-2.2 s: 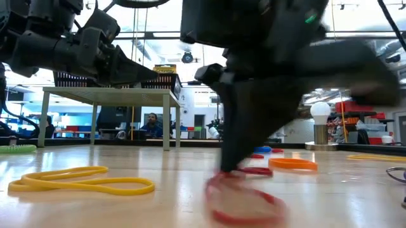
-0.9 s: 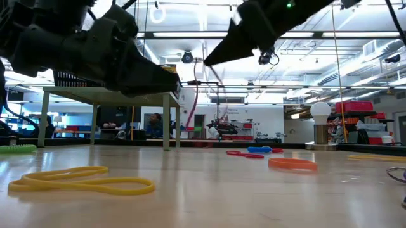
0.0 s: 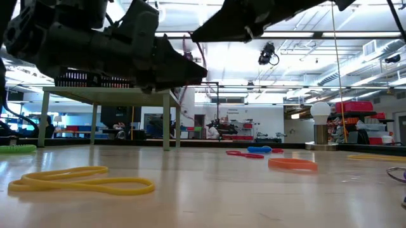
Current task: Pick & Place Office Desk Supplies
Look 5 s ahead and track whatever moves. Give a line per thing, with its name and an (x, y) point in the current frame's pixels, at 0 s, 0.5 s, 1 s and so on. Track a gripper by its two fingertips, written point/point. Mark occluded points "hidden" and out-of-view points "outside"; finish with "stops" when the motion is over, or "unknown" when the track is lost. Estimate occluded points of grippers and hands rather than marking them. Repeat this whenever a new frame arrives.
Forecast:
red rubber band: (193, 81) (198, 80) (164, 89) (134, 60) (106, 33) (104, 30) (99, 46) (89, 65) hidden hidden hidden
robot's left gripper: (201, 78)/(206, 72) (205, 63)/(205, 62) (177, 65)/(177, 65) (151, 39)/(151, 39) (133, 8)/(133, 8) (115, 11)/(115, 11) (99, 29)/(99, 29) (95, 57)/(95, 57) (94, 69)/(98, 69) (88, 69)/(98, 71) (118, 46)/(118, 46)
robot's right gripper: (194, 39)/(194, 39) (193, 37)/(193, 37) (205, 56)/(207, 56) (207, 60)/(207, 60) (208, 63)/(208, 63) (208, 65)/(208, 65) (205, 72)/(205, 72) stops

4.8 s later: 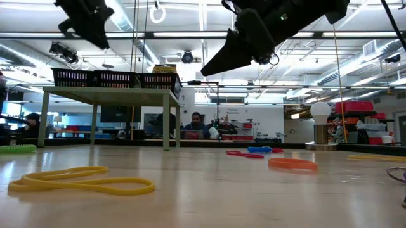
red rubber band: (245, 155) (245, 155) (245, 155) (245, 155) (245, 155) (245, 155) (245, 155) (245, 155) (245, 139) (234, 121) (228, 117)
robot's left gripper: (104, 48)/(109, 48) (147, 44)/(147, 43) (155, 65)/(155, 65) (167, 86)/(167, 86) (173, 92)/(173, 92) (168, 97)/(167, 96) (168, 95)/(168, 95) (165, 104)/(165, 104) (171, 114)/(170, 113) (201, 94)/(202, 92) (231, 99)/(232, 100)
robot's right gripper: (204, 73)/(204, 73) (209, 81)/(209, 81) (247, 105)/(247, 105) (315, 122)/(316, 122) (307, 111)/(306, 118) (263, 134)/(268, 134) (246, 147)/(252, 147) (246, 154)/(247, 154) (242, 109)/(243, 109) (223, 77)/(223, 77) (219, 71)/(219, 71)

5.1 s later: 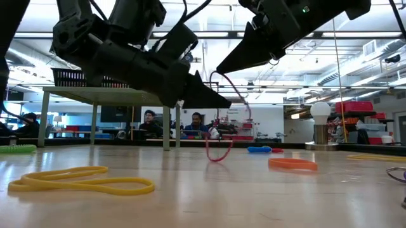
red rubber band: (226, 117) (173, 114) (134, 76) (111, 49) (88, 47) (78, 60) hidden hidden hidden hidden hidden
robot's left gripper: (230, 102)/(230, 102) (199, 93)/(199, 93) (145, 50)/(145, 50) (110, 28)/(110, 28) (94, 26)/(94, 26) (82, 46)/(82, 46) (84, 68)/(86, 70) (90, 59)/(97, 63) (65, 58)/(69, 65) (67, 58)/(68, 65) (61, 67)/(63, 70)
robot's right gripper: (219, 71)/(219, 71) (220, 70)/(222, 71) (222, 79)/(224, 79) stops

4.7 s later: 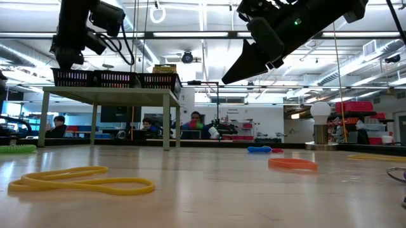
robot's left gripper: (64, 69)/(64, 73) (67, 59)/(69, 61) (75, 63)/(78, 65) (105, 47)/(105, 47) (94, 51)/(94, 51) outside outside outside outside (13, 97)/(13, 97) (115, 95)/(115, 95)

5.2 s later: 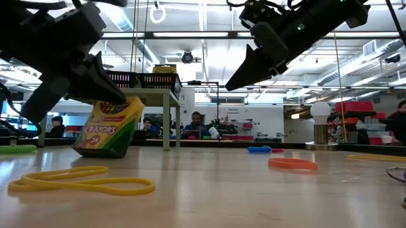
yellow and green crayon box: (110, 127) (120, 116) (129, 115) (134, 125) (135, 126) (136, 127) (140, 127) (143, 128) stops
robot's left gripper: (122, 103)/(122, 103) (126, 85)/(126, 85) (132, 87)/(132, 87) (136, 104)/(136, 105) (142, 103)/(139, 115) (139, 97)/(136, 111) (144, 99)/(141, 115) (145, 91)/(143, 111) (146, 97)/(144, 116) (141, 92)/(137, 104) (159, 101)/(153, 105)

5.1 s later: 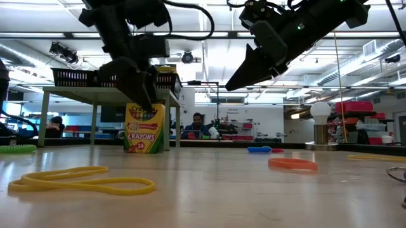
yellow and green crayon box: (145, 128) (146, 117) (155, 69) (159, 56) (162, 73) (161, 75) stops
robot's left gripper: (158, 107)/(152, 110) (150, 114)/(145, 117) (162, 47)/(159, 46) (159, 47)/(158, 47) (164, 66)/(163, 66) (167, 63)/(166, 66) (162, 37)/(164, 40) (189, 49)/(189, 49) (162, 70)/(162, 70) (162, 71)/(162, 71) (155, 69)/(155, 69)
robot's right gripper: (227, 88)/(228, 88) (227, 88)/(228, 88) (227, 89)/(227, 89) (225, 93)/(225, 93) (224, 94)/(225, 94) (224, 94)/(225, 94) (224, 94)/(224, 94) (225, 94)/(225, 94) (233, 95)/(233, 95) (255, 74)/(255, 74) (255, 74)/(256, 74)

